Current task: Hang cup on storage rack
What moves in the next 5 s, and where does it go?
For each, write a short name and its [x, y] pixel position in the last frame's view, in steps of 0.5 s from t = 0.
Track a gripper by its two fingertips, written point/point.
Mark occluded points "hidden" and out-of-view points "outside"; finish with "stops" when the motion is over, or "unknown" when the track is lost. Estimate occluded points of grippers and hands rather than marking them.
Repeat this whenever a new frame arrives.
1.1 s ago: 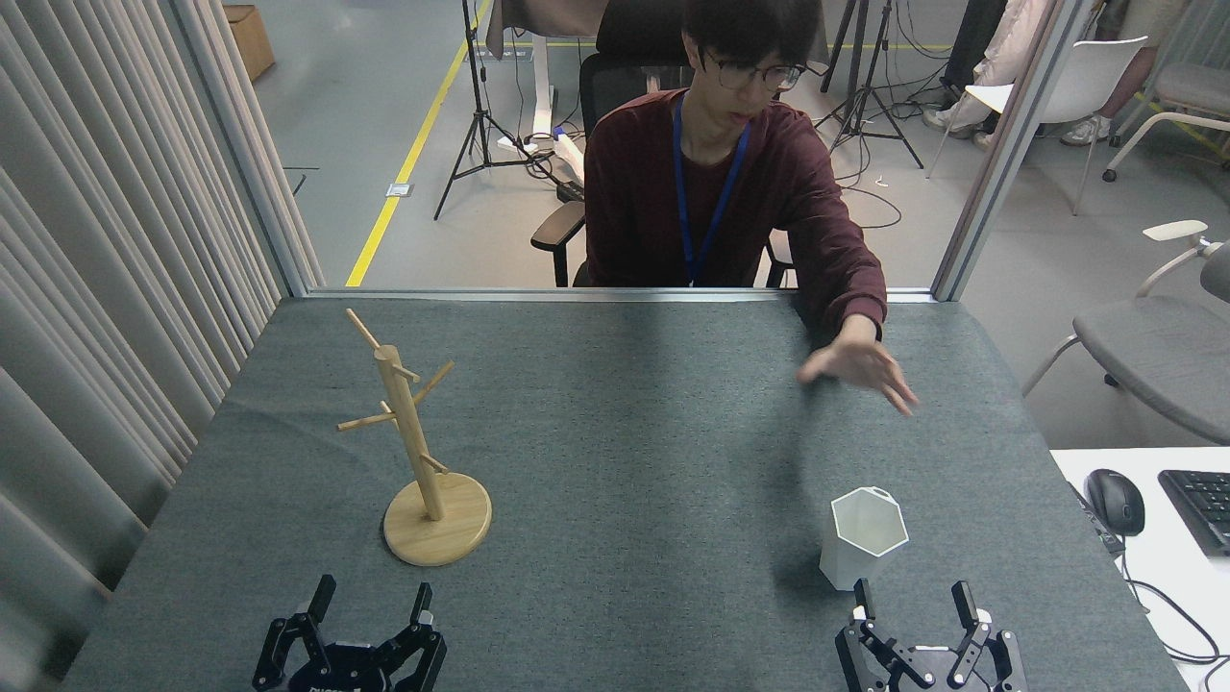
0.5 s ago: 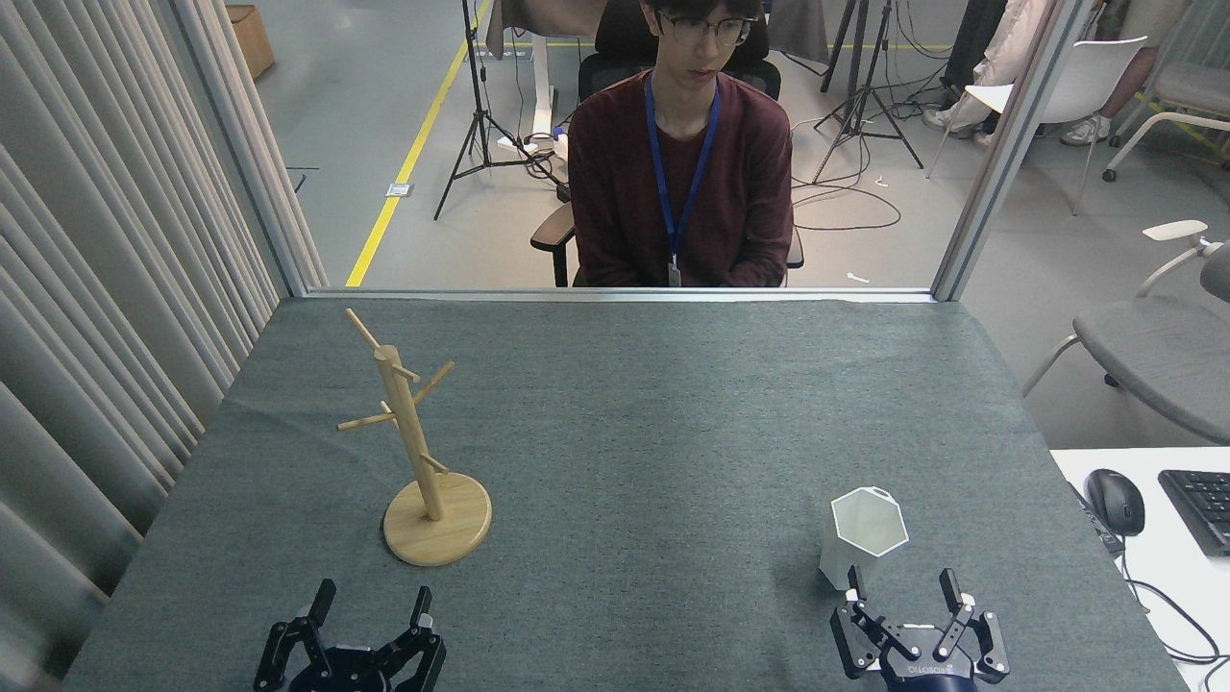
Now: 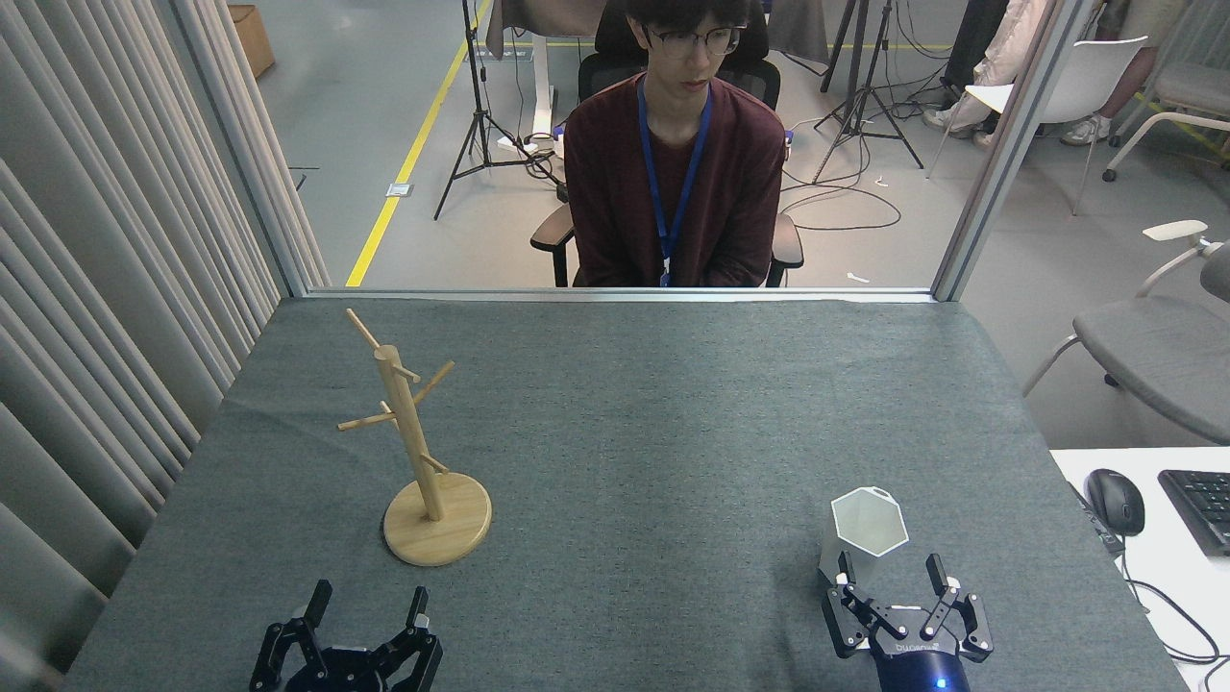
white hexagonal cup: [861, 536] [861, 536] [861, 536] [861, 536] [864, 522] [852, 478] [737, 505] [661, 543] [640, 572] [632, 579] [631, 581]
robot's left gripper: [334, 580]/[422, 584] [331, 581]/[418, 586] [330, 580]/[418, 585] [331, 581]/[418, 585] [342, 574]/[429, 580] [512, 570]/[592, 604] [609, 570]/[685, 622] [610, 569]/[687, 622] [609, 567]/[686, 619] [628, 565]/[669, 593] [631, 565]/[673, 593]
robot's right gripper: [925, 556]/[845, 556] [917, 539]/[839, 540] [900, 531]/[824, 532] [895, 526]/[821, 528] [883, 503]/[834, 504] [875, 452]/[819, 456] [741, 486]/[683, 501] [679, 521]/[618, 542] [655, 553]/[592, 578] [649, 559]/[583, 586] [659, 558]/[564, 600]

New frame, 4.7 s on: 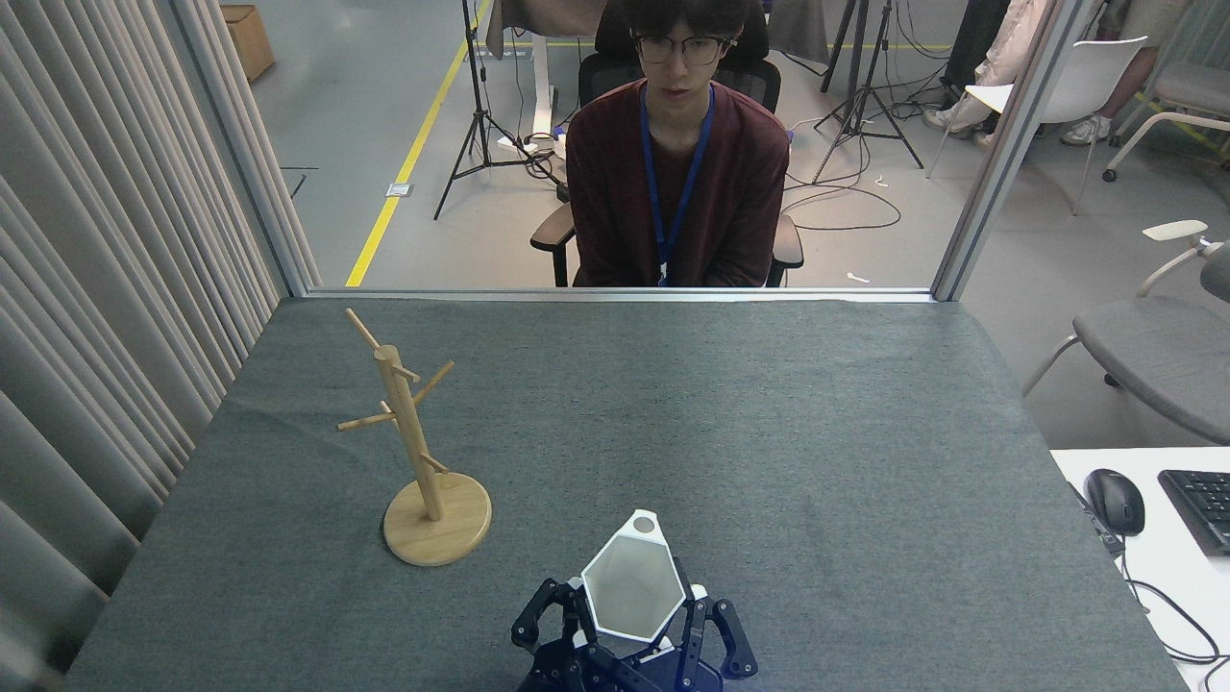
white hexagonal cup: [632, 581] [631, 582] [621, 586] [466, 556] [341, 523] [319, 486] [341, 468] [356, 468] stops
robot's left gripper: [630, 565]/[672, 593] [631, 565]/[674, 593] [624, 563]/[668, 591] [506, 530]/[551, 546] [311, 515]/[357, 515] [286, 470]/[330, 471] [304, 462]/[355, 465] [305, 460]/[390, 467] [311, 498]/[393, 506] [309, 549]/[396, 552] [317, 563]/[403, 567]
robot's right gripper: [666, 562]/[572, 601] [659, 535]/[560, 581] [901, 516]/[812, 505] [924, 582]/[835, 581] [929, 574]/[840, 576] [927, 562]/[839, 564] [924, 559]/[837, 561] [920, 555]/[833, 558] [919, 555]/[833, 558] [918, 554]/[832, 557] [929, 569]/[842, 575]

